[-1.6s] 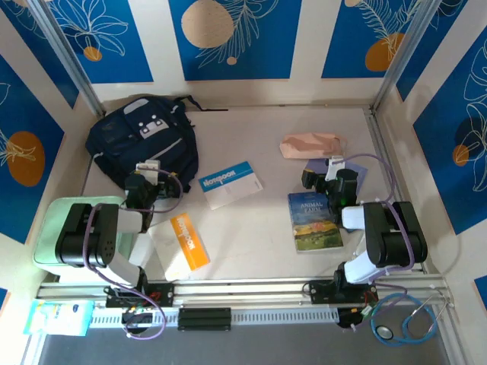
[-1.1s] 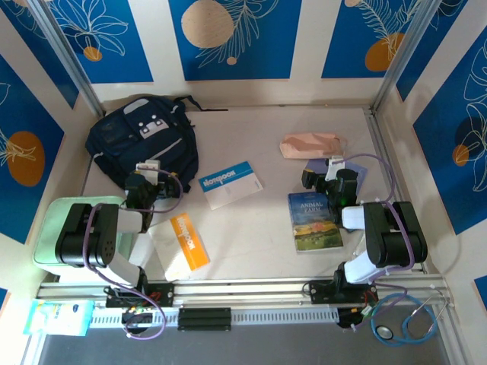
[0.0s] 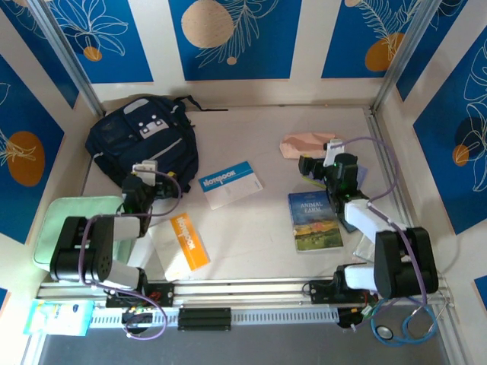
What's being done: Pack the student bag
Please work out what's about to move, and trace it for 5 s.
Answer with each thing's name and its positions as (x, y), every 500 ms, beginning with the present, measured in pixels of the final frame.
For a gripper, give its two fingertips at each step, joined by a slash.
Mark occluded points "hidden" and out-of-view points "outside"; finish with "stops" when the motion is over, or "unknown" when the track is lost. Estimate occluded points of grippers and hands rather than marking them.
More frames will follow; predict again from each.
navy backpack: (145, 147) (145, 147) (145, 147) (145, 147) (145, 147) (178, 155) (198, 163) (198, 163) (228, 151) stops
blue and white notebook: (231, 186) (232, 187) (234, 189) (239, 195) (257, 221) stops
robot's left gripper: (143, 172)/(170, 174) (138, 150)/(164, 144) (157, 161)/(180, 153) (166, 151)/(188, 144) (170, 141)/(188, 135) (215, 158)/(231, 160) (207, 155)/(226, 154) (194, 195)/(213, 189) (193, 162)/(211, 156) (177, 164)/(198, 157) (207, 206)/(224, 198)
robot's right gripper: (306, 156)/(332, 156) (265, 152)/(287, 156) (211, 172)/(231, 176) (224, 188)/(245, 192) (243, 210)/(265, 213) (254, 175)/(274, 184) (250, 153)/(267, 162) (237, 162)/(249, 166) (237, 179)/(249, 183) (262, 153)/(276, 162) (266, 167)/(273, 173)

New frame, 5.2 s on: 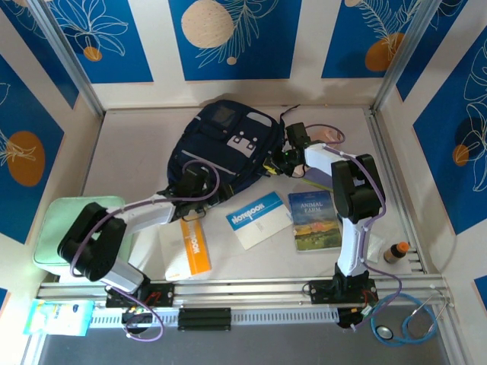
navy backpack: (225, 153) (221, 149) (215, 148) (211, 147) (210, 146) (210, 145) (209, 145) (207, 145) (207, 145) (208, 146) (212, 146)
robot's left gripper: (211, 201)/(228, 192) (198, 184)/(216, 176) (193, 180)/(211, 178) (224, 181)/(236, 182) (228, 171)/(232, 170) (224, 160)/(232, 159) (219, 159)/(228, 158) (217, 158)/(223, 157) (220, 157)/(222, 157) (213, 170)/(213, 170) (185, 185)/(185, 185)
robot's right gripper: (266, 167)/(268, 169) (257, 162)/(257, 162) (238, 157)/(238, 157) (236, 155)/(236, 155) (235, 151)/(235, 151) (233, 144)/(234, 145) (231, 143)/(231, 143) (229, 147)/(229, 147) (229, 147)/(229, 147) (233, 152)/(234, 152) (239, 155)/(239, 155)

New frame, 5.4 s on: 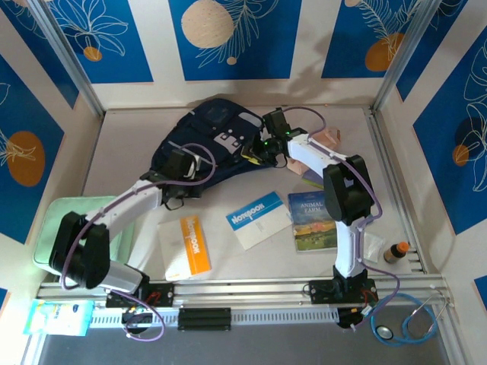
navy backpack: (215, 146) (216, 146) (218, 146) (220, 147) (220, 148) (221, 150) (224, 152) (224, 152) (224, 152) (219, 149) (220, 149)
robot's left gripper: (196, 187)/(196, 187) (214, 187)/(214, 187) (215, 188)/(215, 188) (211, 189)/(211, 189) (195, 191)/(195, 191) (226, 196)/(226, 196) (239, 190)/(240, 190) (239, 191)/(239, 191) (214, 196)/(214, 196) (198, 192)/(198, 192) (205, 192)/(205, 192)
robot's right gripper: (245, 155)/(251, 158) (251, 155)/(262, 164) (231, 171)/(238, 177) (237, 173)/(237, 173) (243, 171)/(243, 171) (255, 158)/(262, 162) (256, 171)/(267, 181) (250, 180)/(255, 185) (253, 180)/(255, 182) (252, 168)/(254, 169) (260, 166)/(272, 174)

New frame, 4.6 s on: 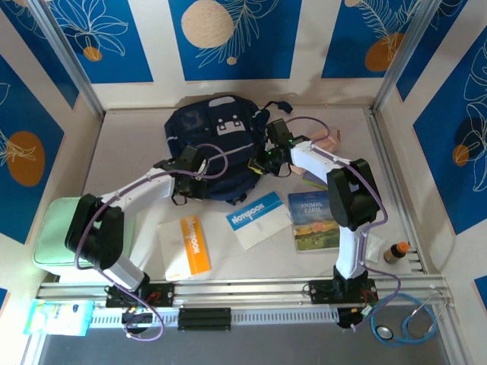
robot's left gripper: (196, 192)/(197, 192) (211, 192)/(211, 192) (227, 187)/(227, 187) (214, 197)/(227, 201) (222, 198)/(230, 200) (224, 199)/(226, 200) (209, 197)/(210, 198) (188, 184)/(190, 184) (171, 175)/(179, 176) (157, 169)/(178, 165) (176, 218)/(198, 211)
robot's right gripper: (253, 167)/(255, 168) (258, 168)/(271, 178) (248, 180)/(263, 196) (249, 183)/(264, 198) (250, 184)/(263, 198) (253, 188)/(262, 197) (254, 188)/(262, 196) (254, 188)/(263, 195) (240, 184)/(249, 190) (218, 181)/(229, 187) (239, 187)/(258, 191)

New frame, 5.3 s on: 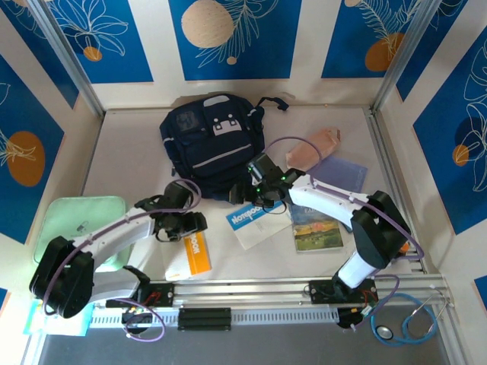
orange and white notebook: (184, 247) (190, 241) (191, 234) (191, 234) (193, 233) (196, 231) (198, 229) (196, 230) (195, 231) (195, 226) (192, 217)
robot's left gripper: (185, 233)/(202, 228) (195, 231)/(206, 225) (183, 210)/(199, 203) (163, 237)/(174, 231) (166, 239)/(176, 233) (170, 237)/(178, 233) (179, 225)/(186, 220) (173, 231)/(179, 227) (173, 234)/(178, 232) (179, 229)/(182, 228) (176, 218)/(176, 218)
robot's right gripper: (236, 198)/(255, 200) (235, 200)/(253, 201) (219, 207)/(238, 205) (196, 216)/(205, 213) (198, 223)/(206, 221) (198, 222)/(207, 220) (202, 219)/(210, 217) (203, 218)/(211, 216) (204, 218)/(211, 216) (207, 217)/(212, 216) (209, 215)/(220, 213)

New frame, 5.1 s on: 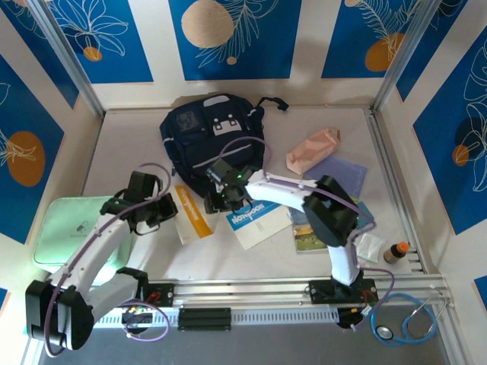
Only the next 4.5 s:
orange and white notebook: (191, 215) (194, 164) (211, 135) (218, 132) (223, 141) (247, 150) (277, 155) (288, 157) stops
robot's left gripper: (174, 211)/(174, 211) (184, 161)/(184, 161) (206, 136)/(206, 136) (210, 134)/(210, 134) (210, 146)/(210, 146) (197, 171)/(211, 163) (218, 163)/(235, 173) (214, 162)/(226, 172) (220, 166)/(221, 167) (219, 147)/(219, 147)
robot's right gripper: (212, 209)/(225, 207) (231, 174)/(250, 180) (232, 152)/(242, 169) (229, 140)/(233, 153) (236, 145)/(237, 146) (255, 156)/(255, 156) (285, 159)/(285, 159) (295, 161)/(295, 161) (297, 162)/(298, 162) (302, 166)/(302, 166)

